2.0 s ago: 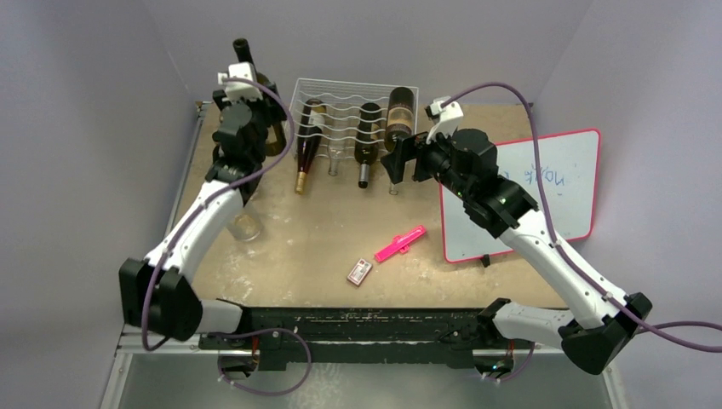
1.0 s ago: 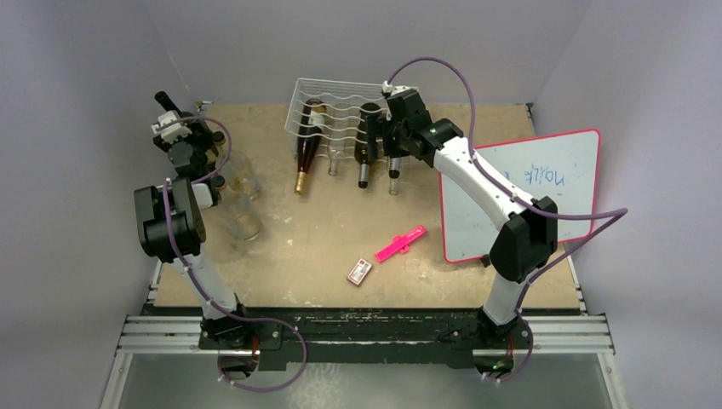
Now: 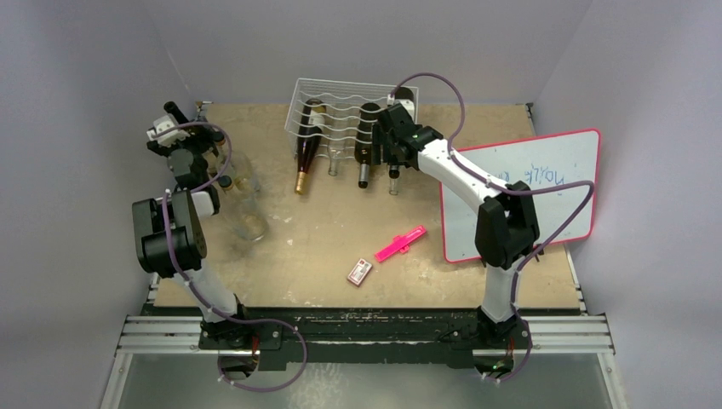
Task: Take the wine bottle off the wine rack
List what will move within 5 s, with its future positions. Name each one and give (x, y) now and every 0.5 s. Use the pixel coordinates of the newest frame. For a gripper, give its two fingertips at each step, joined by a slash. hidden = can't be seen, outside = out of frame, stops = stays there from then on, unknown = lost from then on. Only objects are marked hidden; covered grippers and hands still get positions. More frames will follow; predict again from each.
olive wine bottle with brown label: (398, 127) (398, 124) (394, 122) (375, 111) (379, 179) (372, 198) (360, 205) (351, 221) (326, 226) (291, 226) (276, 233)
robot's left gripper: (173, 131)/(203, 117) (154, 112)/(187, 96) (151, 98)/(183, 81) (257, 110)/(292, 121) (339, 162)/(355, 202) (367, 188)/(366, 225) (386, 196)/(378, 223) (370, 200)/(371, 228) (326, 205)/(350, 224) (274, 214)/(305, 217) (254, 224)/(285, 222)
robot's right gripper: (380, 159)/(408, 158) (384, 158)/(399, 158) (388, 158)/(398, 158) (378, 146)/(389, 144) (395, 215)/(403, 212) (392, 237)/(399, 233) (389, 244)/(394, 240) (387, 225)/(408, 209) (376, 154)/(407, 143) (340, 166)/(365, 160) (301, 182)/(325, 178)

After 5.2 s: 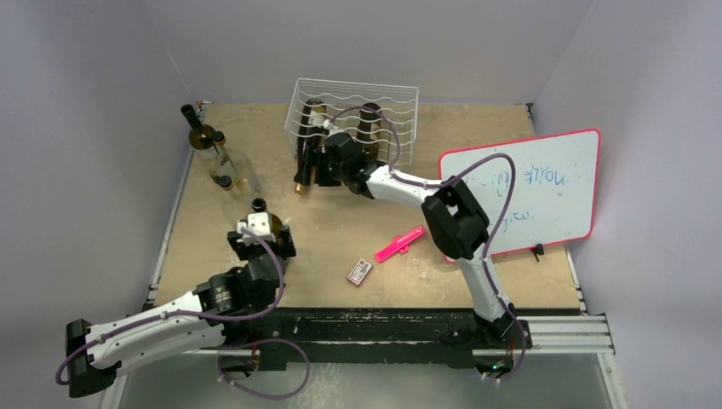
brown wine bottle with gold foil: (309, 139) (309, 139) (309, 139) (308, 139) (312, 165) (319, 206) (333, 221) (341, 225) (341, 221) (320, 191) (289, 150)
robot's left gripper: (254, 227)/(284, 224) (250, 232)/(280, 226) (241, 229)/(277, 217) (231, 215)/(269, 203) (246, 186)/(288, 188) (296, 168)/(334, 195) (349, 204)/(360, 243) (363, 210)/(368, 240) (365, 209)/(370, 228) (331, 175)/(347, 188) (286, 134)/(305, 138)
robot's right gripper: (296, 179)/(316, 179) (294, 180)/(314, 183) (288, 176)/(305, 180) (290, 179)/(299, 182) (303, 208)/(311, 209) (335, 240)/(343, 238) (372, 236)/(378, 233) (380, 241)/(386, 238) (376, 217)/(391, 210) (385, 124)/(411, 117) (372, 143)/(396, 138)

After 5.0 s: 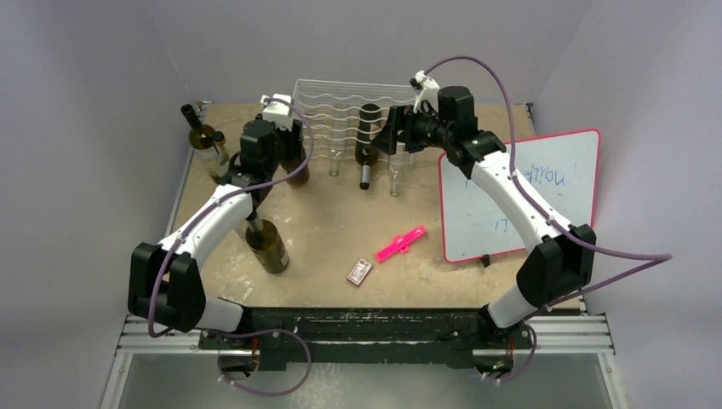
brown wine bottle with gold foil: (290, 150) (279, 152) (276, 153) (274, 156) (269, 156) stops
small clear glass bottle: (336, 140) (336, 140) (336, 140) (336, 140) (336, 140) (336, 140) (336, 142) (335, 154) (335, 192) (355, 213) (369, 224)
robot's left gripper: (284, 132)/(303, 136) (265, 127)/(284, 129) (263, 135)/(282, 136) (261, 136)/(279, 138) (255, 136)/(277, 139) (234, 103)/(273, 106) (226, 93)/(269, 100) (253, 101)/(294, 117) (311, 135)/(338, 168) (367, 196)/(377, 234) (386, 211)/(388, 245)
robot's right gripper: (371, 143)/(395, 138) (350, 158)/(372, 151) (332, 175)/(354, 169) (324, 168)/(347, 170) (327, 165)/(349, 169) (325, 168)/(345, 172) (328, 167)/(339, 169) (323, 191)/(333, 191) (356, 229)/(365, 227) (391, 235)/(400, 233) (394, 240)/(402, 238)

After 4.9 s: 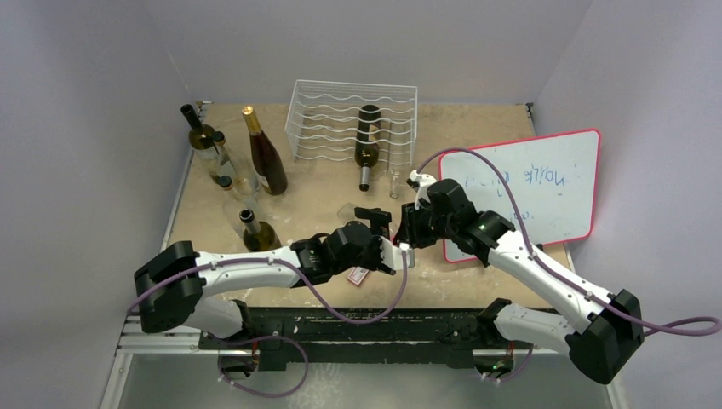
small clear glass bottle: (369, 224) (368, 226) (336, 226) (319, 225) (313, 224) stops
dark wine bottle with silver neck: (368, 140) (368, 140) (368, 140) (368, 140) (368, 140) (367, 142) (365, 152) (361, 191) (379, 208) (386, 218) (390, 214)
tall clear glass bottle: (396, 154) (396, 154) (396, 154) (396, 154) (396, 154) (396, 154) (396, 157) (395, 163) (394, 169) stops
robot's left gripper: (381, 210)/(384, 245) (386, 214)/(392, 234) (340, 206)/(359, 219) (311, 205)/(334, 210) (303, 204)/(334, 211) (300, 196)/(335, 203) (293, 174)/(332, 180) (331, 153)/(369, 181) (379, 191)/(386, 231) (397, 211)/(390, 244) (401, 209)/(398, 234)
robot's right gripper: (395, 240)/(403, 237) (393, 232)/(404, 229) (375, 140)/(403, 136) (358, 174)/(381, 171) (355, 177)/(375, 176) (356, 179)/(367, 179) (358, 192)/(368, 192) (361, 224)/(370, 222) (400, 242)/(408, 239) (407, 251)/(415, 249) (407, 235)/(426, 230)

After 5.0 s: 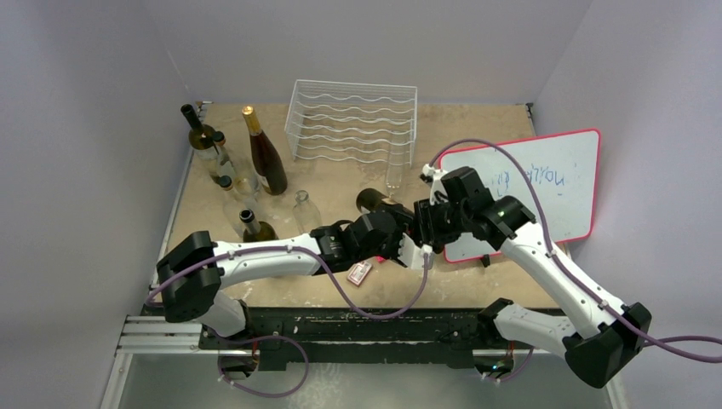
dark wine bottle with silver neck: (390, 214) (365, 189) (340, 134) (317, 130) (314, 140) (328, 131) (337, 135) (333, 140) (327, 141) (325, 144) (328, 159)
robot's left gripper: (402, 209)/(398, 233) (373, 181)/(384, 206) (329, 129)/(354, 143) (300, 127)/(326, 133) (298, 133)/(324, 139) (309, 128)/(333, 137) (329, 128)/(349, 139) (324, 134)/(345, 146) (318, 135)/(340, 146) (310, 134)/(335, 144) (300, 106)/(330, 113)
robot's right gripper: (409, 244)/(424, 240) (411, 156)/(449, 148) (402, 149)/(440, 143) (379, 171)/(411, 163) (366, 183)/(396, 174) (355, 186)/(383, 175) (332, 164)/(354, 140) (326, 162)/(342, 142) (316, 161)/(330, 140) (312, 161)/(326, 139) (319, 177)/(332, 157)

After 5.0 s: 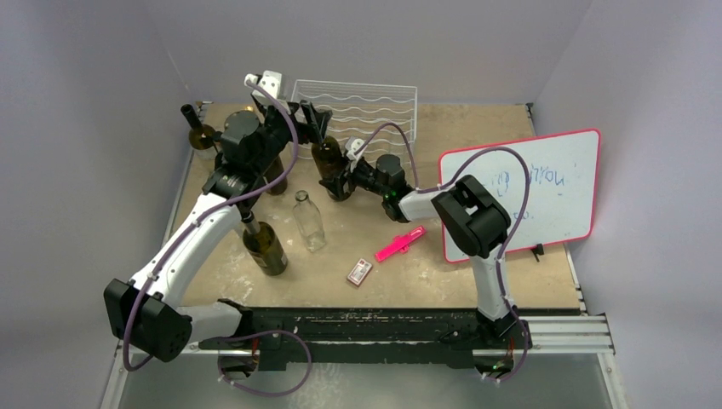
dark wine bottle with silver neck: (328, 159) (323, 160) (316, 162) (311, 165) stops
tall clear glass bottle: (394, 169) (394, 169) (394, 169) (394, 169) (394, 169) (394, 169) (393, 178) (393, 198) (396, 209) (398, 221) (391, 217)
robot's left gripper: (299, 103)/(330, 111) (306, 115)/(331, 118) (313, 125)/(322, 127) (301, 130)/(313, 133) (290, 126)/(322, 133) (278, 108)/(316, 119) (308, 124)/(341, 149) (344, 160)/(358, 200) (393, 201)/(385, 237) (397, 204)/(394, 225) (381, 201)/(389, 221)
robot's right gripper: (320, 179)/(333, 160) (319, 177)/(332, 158) (321, 179)/(340, 159) (351, 181)/(380, 174) (373, 192)/(404, 193) (384, 178)/(406, 180) (379, 189)/(398, 189) (382, 210)/(399, 206) (397, 232)/(412, 225) (403, 234)/(418, 226) (415, 206)/(446, 197)

